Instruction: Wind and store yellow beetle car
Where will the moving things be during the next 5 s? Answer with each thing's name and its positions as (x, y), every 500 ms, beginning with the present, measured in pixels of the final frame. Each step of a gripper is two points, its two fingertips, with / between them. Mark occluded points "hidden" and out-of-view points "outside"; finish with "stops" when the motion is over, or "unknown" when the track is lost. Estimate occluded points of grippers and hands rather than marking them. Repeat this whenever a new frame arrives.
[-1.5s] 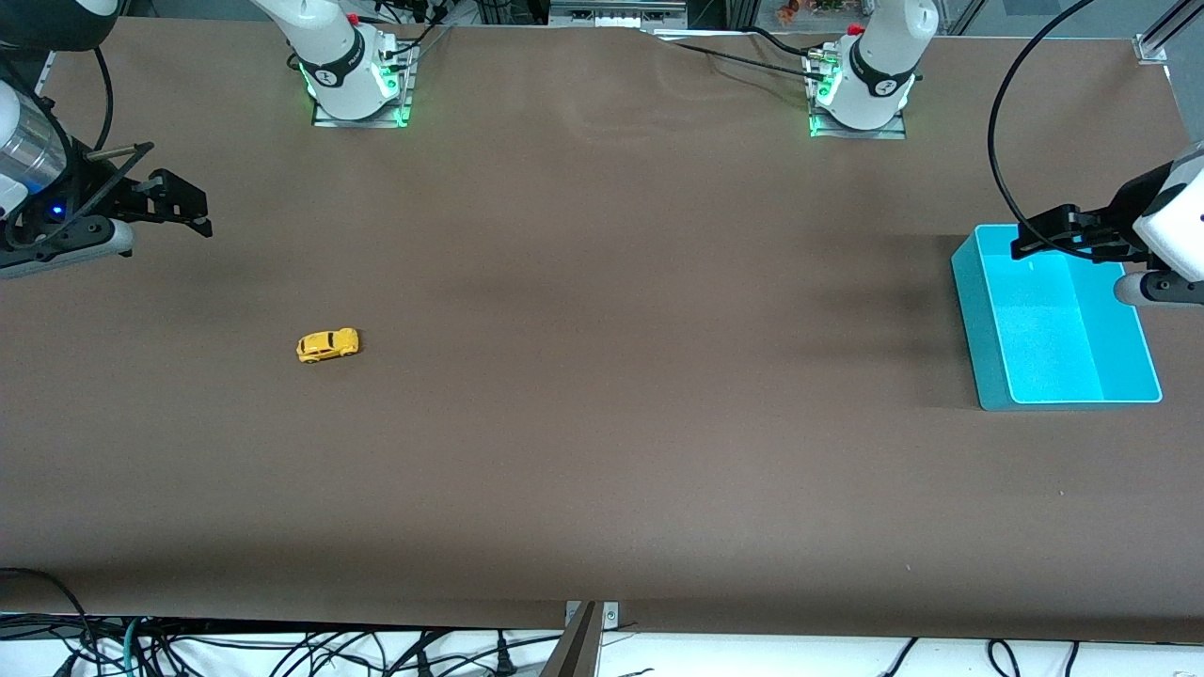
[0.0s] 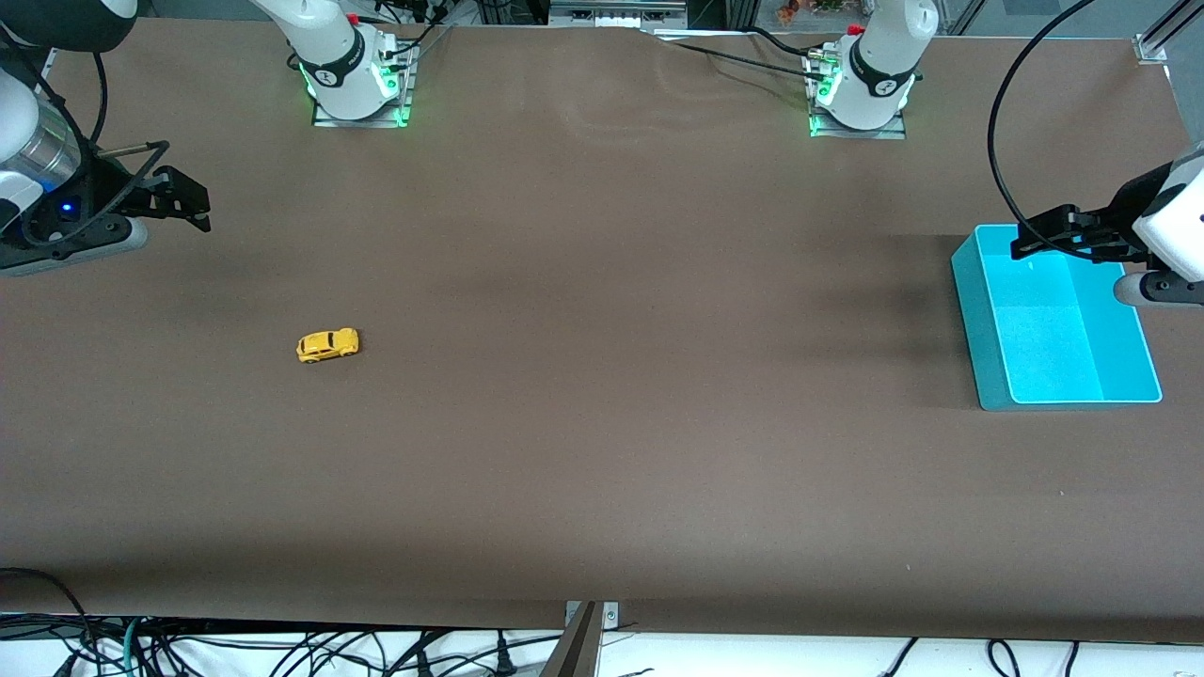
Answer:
yellow beetle toy car: (327, 344) (327, 344) (327, 344) (327, 344) (327, 344) (327, 344) (327, 344) (327, 344) (327, 344) (347, 344) (353, 343)
robot's right gripper: (127, 244)/(204, 226) (127, 243)/(203, 226) (133, 243)/(209, 225) (150, 251)/(222, 233) (217, 300)/(274, 270) (271, 329)/(303, 283) (296, 351)/(308, 303) (321, 364)/(324, 318) (328, 355)/(330, 330) (346, 356)/(348, 334) (356, 352)/(358, 331)

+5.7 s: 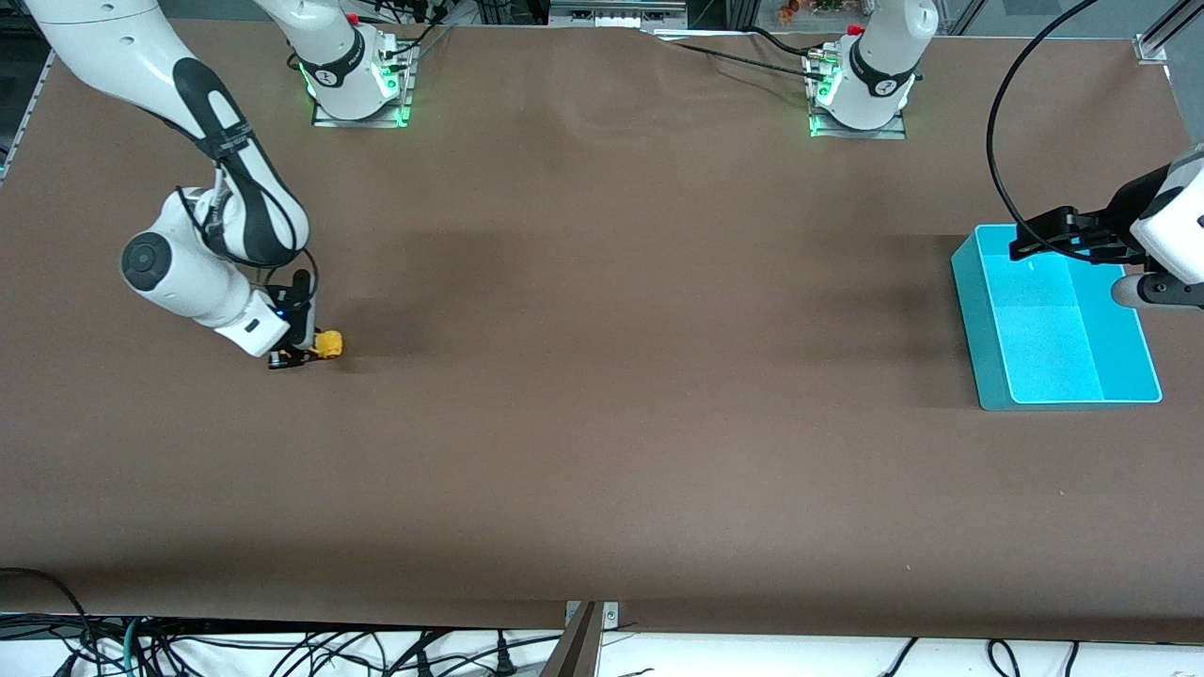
yellow beetle toy car: (312, 346) (284, 344) (313, 338) (439, 325) (585, 310) (688, 298) (734, 293) stops
robot's left gripper: (1015, 252)/(1089, 256) (1015, 252)/(1089, 256) (1015, 252)/(1089, 256) (1015, 252)/(1089, 256) (1012, 252)/(1086, 256) (976, 236)/(1048, 244) (907, 220)/(962, 257) (792, 245)/(822, 294) (749, 251)/(768, 298) (732, 255)/(745, 300) (726, 260)/(736, 304)
robot's right gripper: (311, 356)/(313, 334) (265, 354)/(268, 332) (267, 360)/(272, 321) (249, 371)/(257, 320) (182, 337)/(211, 281) (143, 281)/(202, 241) (151, 256)/(219, 237) stops

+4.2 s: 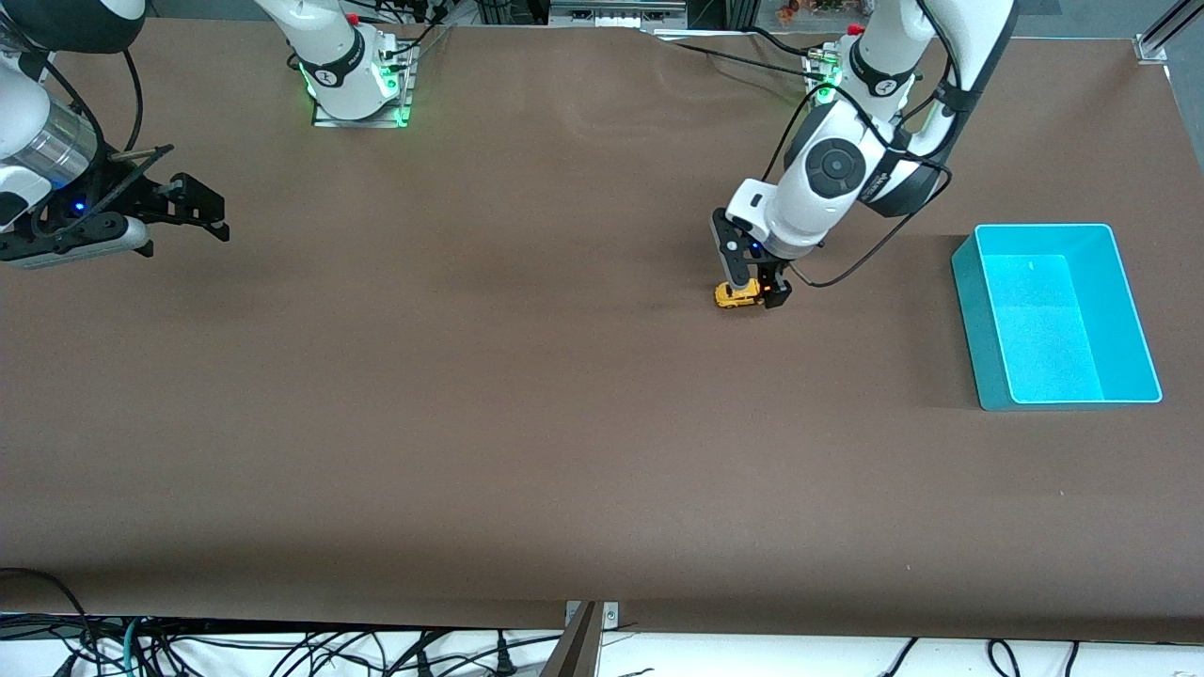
yellow beetle toy car: (743, 293) (743, 293) (743, 293) (743, 293) (826, 296) (911, 298) (995, 301) (1079, 289) (1067, 308) (1043, 320) (1035, 324)
robot's left gripper: (742, 252)/(758, 298) (728, 258)/(740, 302) (726, 260)/(736, 304) (740, 272)/(747, 303) (760, 278)/(765, 300) (837, 271)/(843, 297) (1000, 288)/(1005, 315) (1086, 276)/(1090, 302) (1075, 299)/(1078, 323) (1044, 313)/(1047, 336) (1030, 316)/(1033, 339)

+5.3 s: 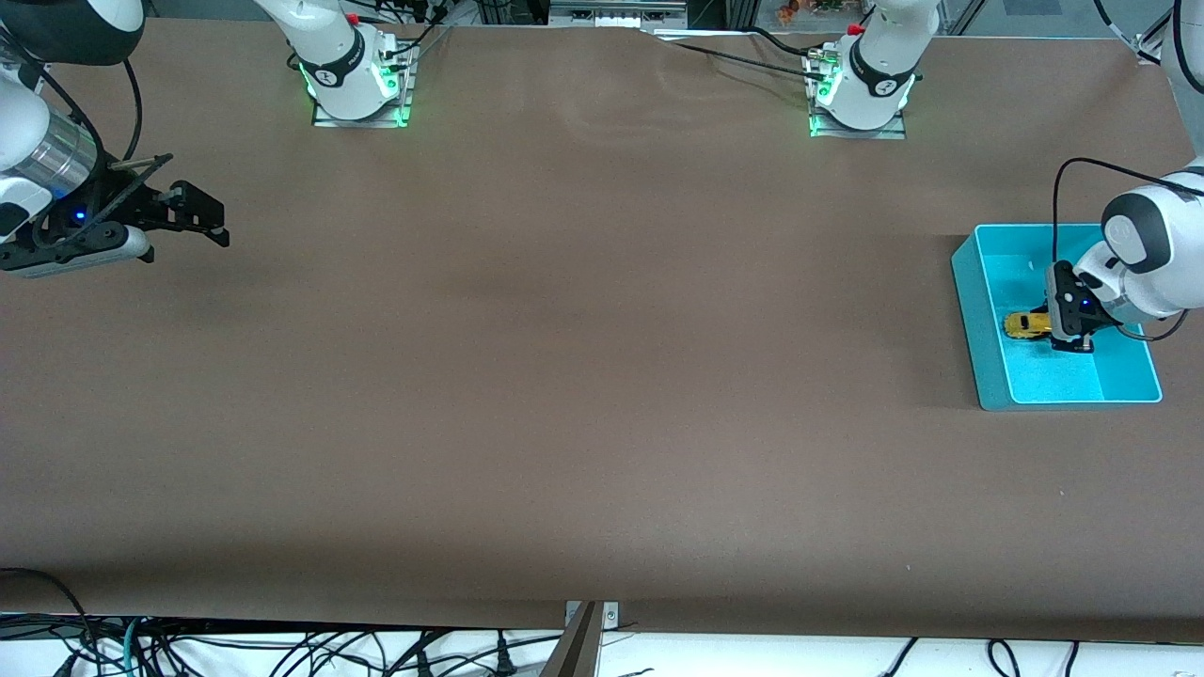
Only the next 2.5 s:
robot's left gripper: (1036, 315)/(1039, 340) (1073, 298)/(1082, 348) (1071, 292)/(1100, 349) (1014, 294)/(1076, 340) (972, 278)/(1046, 289) (1000, 258)/(1075, 262)

